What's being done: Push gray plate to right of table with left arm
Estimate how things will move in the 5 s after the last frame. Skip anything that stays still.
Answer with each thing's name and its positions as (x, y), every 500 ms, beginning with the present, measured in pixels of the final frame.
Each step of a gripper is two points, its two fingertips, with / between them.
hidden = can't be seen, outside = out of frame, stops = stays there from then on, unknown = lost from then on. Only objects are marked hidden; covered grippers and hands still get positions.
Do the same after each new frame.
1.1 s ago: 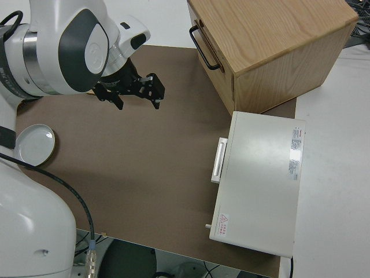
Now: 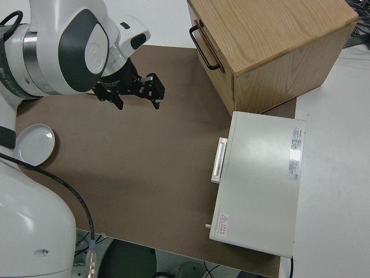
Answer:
gray plate: (35, 145) (35, 145) (35, 145) (35, 145) (35, 145) (48, 147) (70, 150) (90, 152) (104, 153) (117, 154) (117, 154)
left gripper: outside outside (9, 138)/(1, 142) (13, 142)/(4, 147) (22, 146)/(12, 150) (37, 150)/(29, 152) (55, 154)/(50, 155) (73, 157)/(70, 159) (88, 158)/(81, 162) (102, 158)/(91, 164) (98, 151)/(78, 156)

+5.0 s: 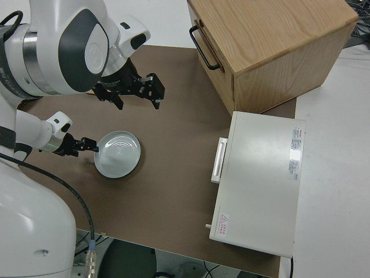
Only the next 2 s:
left gripper: (98, 151)/(78, 156) (55, 132)/(35, 137) (29, 120)/(9, 125) outside outside

